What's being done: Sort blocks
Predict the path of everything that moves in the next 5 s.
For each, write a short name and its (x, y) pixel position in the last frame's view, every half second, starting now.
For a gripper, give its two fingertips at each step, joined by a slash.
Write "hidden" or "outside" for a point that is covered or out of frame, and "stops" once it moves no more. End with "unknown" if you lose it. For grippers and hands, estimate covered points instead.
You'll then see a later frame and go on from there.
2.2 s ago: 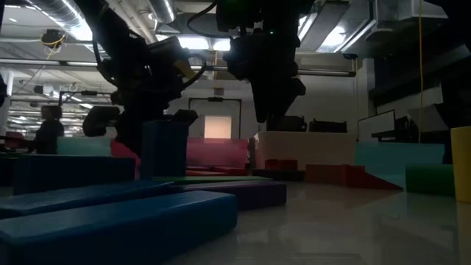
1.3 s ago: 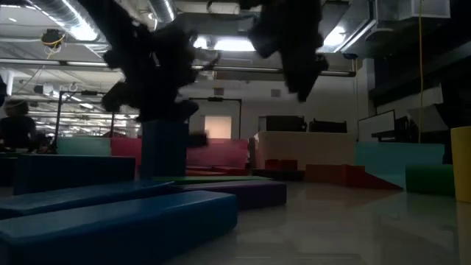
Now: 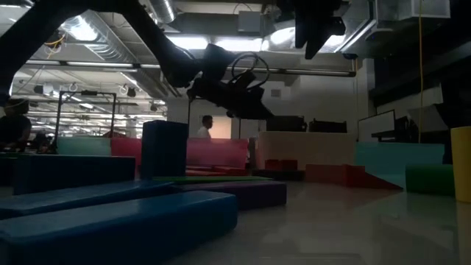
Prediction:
orange rectangular block: (335, 174) (335, 174) (335, 174) (335, 174) (337, 174) (336, 121) (343, 86) hidden hidden hidden hidden
robot's left gripper: (270, 118)/(274, 117) (262, 97)/(267, 95) (232, 59)/(235, 55) (195, 48)/(197, 43) (141, 60)/(141, 53) (73, 53)/(71, 43) (75, 48)/(72, 36) (56, 38)/(54, 24) (43, 47)/(56, 41) (9, 97)/(32, 94) outside/(15, 139)
robot's right gripper: (298, 49)/(307, 60) (313, 64)/(324, 73) (322, 126)/(334, 132) (319, 155)/(331, 161) (330, 184)/(337, 184) (330, 128)/(332, 129) (342, 94)/(343, 92) (385, 123)/(386, 120) (385, 131)/(387, 128) (374, 137)/(376, 134) (371, 138)/(374, 135)

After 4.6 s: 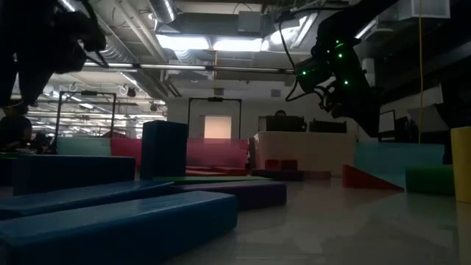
green block: (6, 169) (6, 169) (6, 169) (6, 169) (7, 167) (8, 165) (9, 163) (92, 120) (176, 77) (187, 110) hidden
robot's left gripper: (1, 106)/(26, 103) outside/(15, 145) outside/(13, 172) outside/(15, 185) outside/(24, 179) outside/(27, 179) (21, 175)/(25, 174) (145, 86)/(146, 85) (181, 88)/(182, 86) (188, 105)/(194, 100) (183, 68)/(184, 58)
robot's right gripper: (373, 137)/(376, 134) (371, 138)/(374, 135) (371, 138)/(374, 136) (370, 139)/(373, 137) (362, 141)/(365, 139) (356, 140)/(360, 138) (334, 131)/(337, 130) (282, 91)/(284, 94) (240, 42)/(242, 50) (234, 56)/(237, 64) (229, 82)/(234, 89)

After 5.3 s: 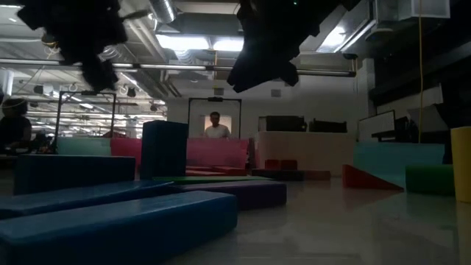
flat dark green block: hidden hidden hidden hidden (81, 145) (156, 109) (171, 108) hidden hidden hidden hidden
flat purple block: (278, 175) (278, 175) (278, 175) (278, 175) (278, 175) (278, 175) (278, 175) (278, 175) (278, 175) (252, 142) (258, 90)
robot's left gripper: (114, 90)/(106, 78) (78, 111)/(63, 99) (67, 161)/(53, 156) (47, 181)/(28, 179) (78, 150)/(71, 146) (162, 110)/(162, 108) (162, 112)/(165, 113) (156, 113)/(160, 114) (156, 114)/(161, 115) (142, 115)/(144, 111) (140, 106)/(139, 96)
robot's right gripper: (229, 85)/(234, 91) (225, 88)/(237, 100) (225, 88)/(237, 101) (225, 88)/(237, 101) (248, 94)/(255, 102) (261, 123)/(266, 126) (261, 147)/(266, 147) (256, 150)/(260, 150) (262, 182)/(265, 180) (236, 142)/(238, 144) (250, 89)/(251, 89)

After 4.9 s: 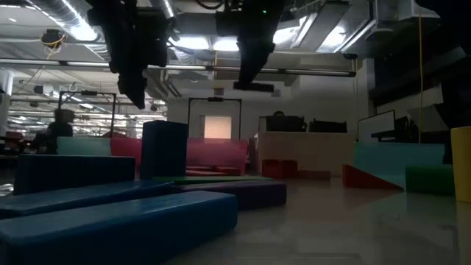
flat purple block: (254, 87) (277, 105) hidden hidden hidden hidden hidden hidden hidden hidden hidden
flat purple block: hidden hidden hidden hidden hidden hidden (183, 111) (234, 68) (265, 98) (273, 118) (269, 124)
robot's left gripper: (141, 108)/(141, 99) (136, 98)/(129, 85) (157, 74)/(139, 62) (116, 97)/(78, 97) (107, 155)/(67, 155) (98, 180)/(81, 180) (164, 130)/(153, 131) (241, 65)/(239, 68) (268, 96)/(268, 99) (277, 117)/(279, 120) (271, 118)/(277, 120)
robot's right gripper: (242, 90)/(243, 90) (269, 108)/(272, 108) (278, 120)/(282, 119) (274, 119)/(281, 118) (270, 118)/(277, 118) (264, 114)/(270, 114) (274, 71)/(280, 78) (270, 22)/(278, 42) outside/(289, 21) outside/(316, 1) outside

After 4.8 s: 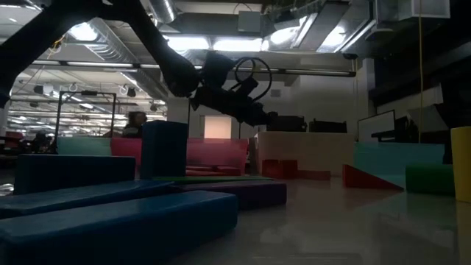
yellow cylinder block: (467, 164) (467, 164) (467, 164) (467, 164) hidden hidden hidden hidden (382, 138) (285, 105) (286, 118)
robot's left gripper: (272, 119)/(276, 121) (271, 108)/(277, 107) (267, 103)/(272, 102) (263, 107)/(266, 107) (262, 109)/(265, 109) (256, 117)/(259, 118) (254, 121)/(256, 121) (252, 115)/(254, 116) (204, 77)/(201, 73) (122, 67)/(115, 56) (51, 75)/(37, 62)
robot's right gripper: outside (410, 9)/(447, 19) outside outside outside outside outside outside (337, 119)/(339, 120) (283, 113)/(287, 112) (280, 120)/(286, 121)

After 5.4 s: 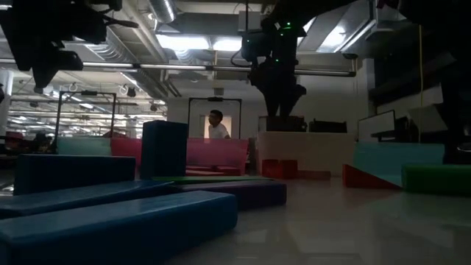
dark green block: hidden hidden hidden hidden hidden hidden hidden hidden (42, 141) (136, 108) (193, 89)
robot's left gripper: (40, 86)/(24, 71) (40, 103)/(15, 88) (1, 94)/outside (30, 98)/outside outside outside outside outside (60, 153)/(36, 152) (183, 95)/(180, 97) (196, 106)/(196, 110)
robot's right gripper: (272, 120)/(283, 122) (270, 119)/(281, 122) (262, 118)/(274, 121) (258, 116)/(270, 120) (251, 111)/(263, 118) (235, 101)/(246, 110) (220, 88)/(231, 100) (218, 78)/(227, 93) (221, 71)/(225, 87) (222, 66)/(225, 81) (204, 57)/(208, 75)

